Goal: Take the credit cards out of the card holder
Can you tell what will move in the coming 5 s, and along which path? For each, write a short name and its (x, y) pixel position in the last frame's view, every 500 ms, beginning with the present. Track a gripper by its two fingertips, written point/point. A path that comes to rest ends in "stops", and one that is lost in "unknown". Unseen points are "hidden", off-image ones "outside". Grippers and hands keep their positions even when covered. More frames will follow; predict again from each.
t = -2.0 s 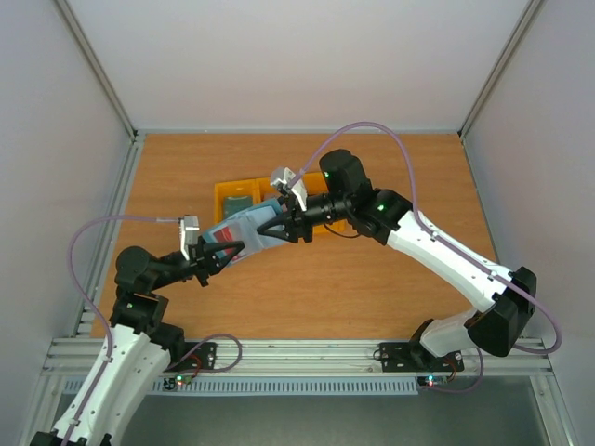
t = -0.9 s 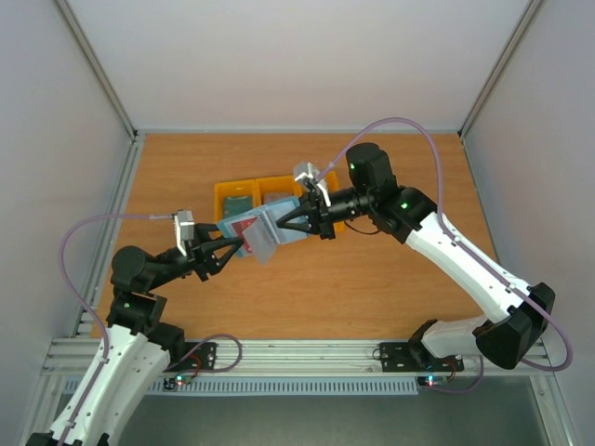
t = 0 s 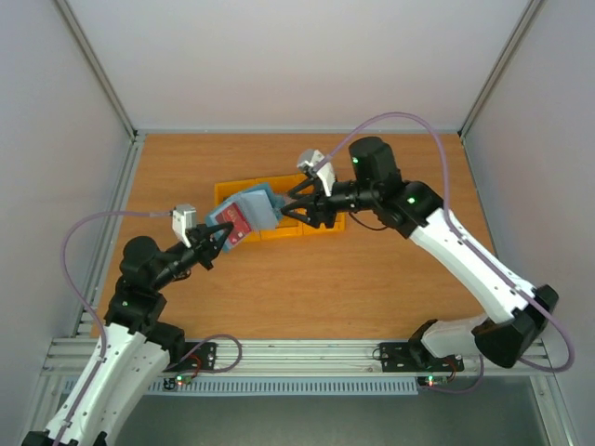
blue card holder: (243, 216) (247, 217) (255, 223) (258, 227) (257, 227) (256, 226) (256, 227) (260, 237) stops
red card with gold lettering: (232, 224) (240, 227) (249, 232) (250, 235) (250, 235) (249, 234) (248, 235) (253, 243) stops
robot's left gripper: (232, 222)/(233, 223) (239, 227)/(240, 228) (249, 231)/(250, 232) (250, 235)/(251, 236) (249, 234)/(250, 236) (250, 235)/(251, 237) (249, 234)/(249, 235) (252, 241)/(253, 242) stops
robot's right gripper: (282, 213)/(284, 192) (245, 241)/(244, 225) (261, 231)/(260, 222) (260, 231)/(260, 231) (259, 234)/(258, 228) (262, 241)/(258, 229) (258, 241)/(250, 216) (257, 241)/(251, 220) (265, 249)/(260, 226) (262, 248)/(259, 234) (261, 239)/(261, 239)

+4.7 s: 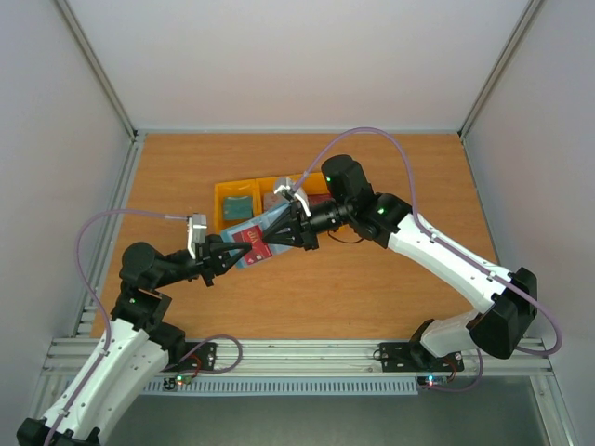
blue card holder: (260, 237) (260, 237) (259, 238) (258, 239) (250, 236) (218, 227) (205, 227) (205, 226) (206, 226) (206, 227) (214, 225)
red card with gold lettering: (252, 244) (255, 243) (259, 242) (263, 241) (279, 227) (326, 188) (318, 204) stops
robot's left gripper: (252, 242)/(253, 244) (252, 240)/(252, 243) (252, 240)/(253, 242) (252, 241)/(252, 242) (250, 237)/(250, 238) (209, 232)/(210, 232) (201, 231)/(201, 230) (200, 230)/(201, 229) (201, 230)/(202, 230) (202, 230)/(203, 230) (209, 228)/(209, 228)
robot's right gripper: (262, 241)/(261, 239) (263, 237)/(263, 237) (269, 235)/(269, 235) (271, 237)/(270, 231) (273, 232)/(273, 232) (334, 193)/(334, 193) (325, 207)/(325, 207) (322, 200)/(322, 200) (318, 201)/(320, 204) (310, 193)/(322, 214) (304, 171)/(324, 193)

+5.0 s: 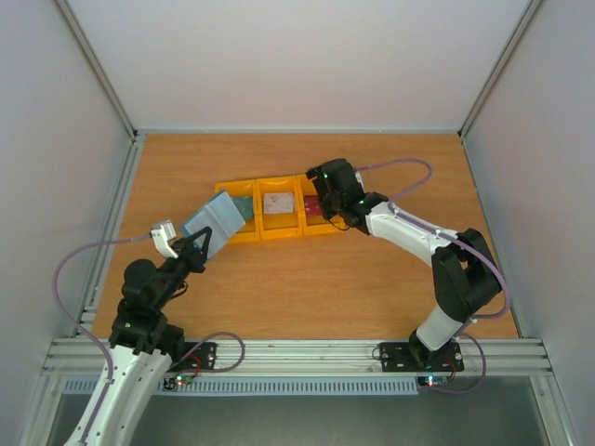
blue card holder: (214, 225) (235, 229) (250, 234) (260, 227) (263, 231) (265, 233) (263, 230) (259, 228) (250, 221) (244, 217) (251, 221)
red card with black stripe: hidden hidden hidden hidden hidden hidden (246, 237) (245, 235) (239, 227) (236, 224) (243, 231)
robot's left gripper: (209, 228)/(210, 228) (232, 234)/(233, 235) (238, 240)/(238, 241) (236, 237)/(238, 246) (235, 236)/(238, 247) (234, 236)/(236, 249) (233, 234)/(236, 245) (234, 232)/(237, 242) (234, 231)/(234, 232) (231, 231)/(231, 231) (237, 238)/(237, 239)
robot's right gripper: (303, 170)/(324, 192) (268, 214)/(272, 180) (267, 238)/(266, 236) (278, 226)/(278, 224) (284, 229)/(283, 227) (287, 233)/(287, 231) (286, 230)/(286, 228) (279, 228)/(279, 226) (292, 205)/(292, 194) (255, 235)/(253, 222) (258, 232)/(256, 223)

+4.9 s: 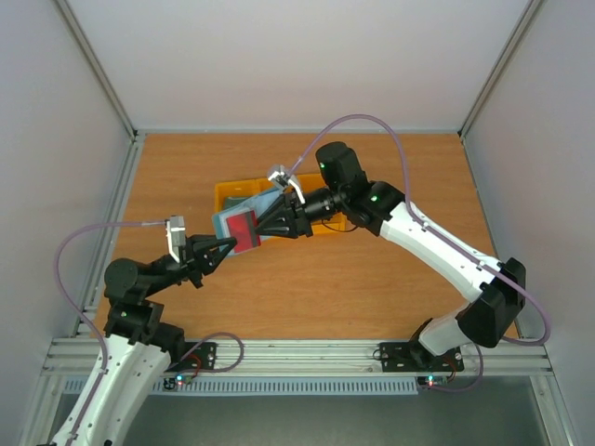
blue card holder: (251, 221) (251, 222) (249, 220) (235, 221) (215, 230) (211, 230) (210, 230) (212, 229) (235, 222) (245, 219) (245, 220)
red card with black stripe: (243, 231) (243, 231) (265, 217) (283, 206) hidden (320, 208) (320, 208) (320, 208) hidden hidden hidden
robot's left gripper: (237, 238)/(237, 238) (236, 239)/(237, 239) (236, 237)/(236, 237) (222, 223)/(222, 223) (206, 237)/(207, 237) (204, 238)/(204, 237) (204, 238)/(204, 238) (206, 237)/(206, 236) (225, 224)/(225, 224) (228, 236)/(228, 236) (226, 229)/(226, 229)
robot's right gripper: (258, 232)/(256, 222) (255, 232)/(255, 232) (270, 222)/(270, 222) (304, 197)/(304, 197) (318, 190)/(318, 190) (320, 196)/(320, 196) (321, 209)/(317, 197) (318, 193)/(316, 178) (278, 227)/(278, 185) (270, 231)/(264, 198) (279, 241)/(271, 223)

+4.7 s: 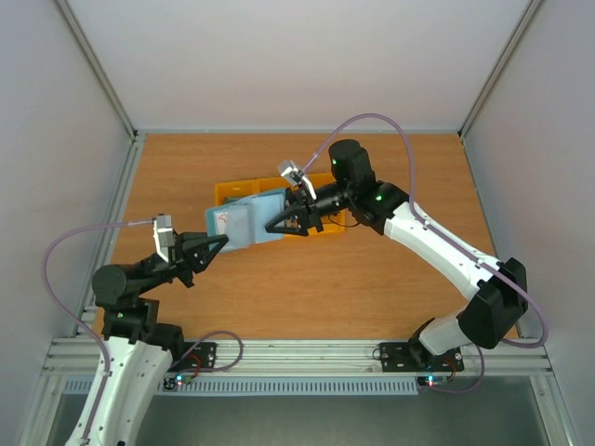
blue card holder: (245, 220) (245, 220) (241, 215) (235, 215) (238, 217) (236, 221) (231, 226) (227, 230) (225, 230) stops
robot's left gripper: (227, 234)/(227, 234) (225, 229)/(225, 230) stops
robot's right gripper: (269, 232)/(262, 215) (281, 237)/(276, 226) (273, 222)/(272, 219) (262, 233)/(258, 222) (272, 236)/(263, 209) (265, 212)/(264, 203) (251, 207)/(251, 205) (242, 218)/(242, 216) (255, 234)/(253, 219) (253, 220)/(253, 212) (231, 241)/(232, 225)

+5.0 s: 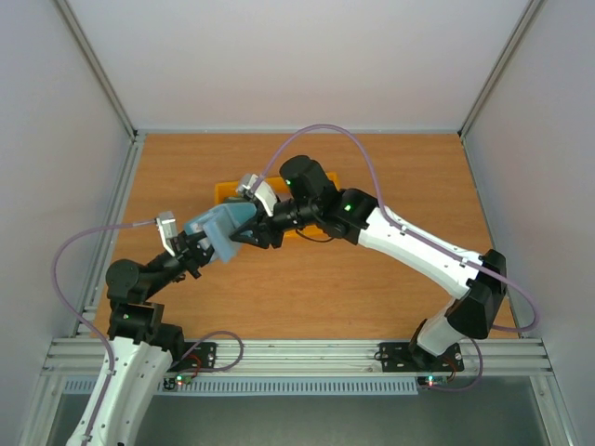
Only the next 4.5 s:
robot's right gripper: (231, 240)/(232, 224) (230, 227)/(230, 226) (243, 224)/(245, 206) (227, 241)/(231, 209) (219, 236)/(226, 202) (218, 231)/(223, 207) (246, 214)/(253, 193) (252, 227)/(254, 208) (252, 231)/(261, 186) (242, 234)/(242, 217)

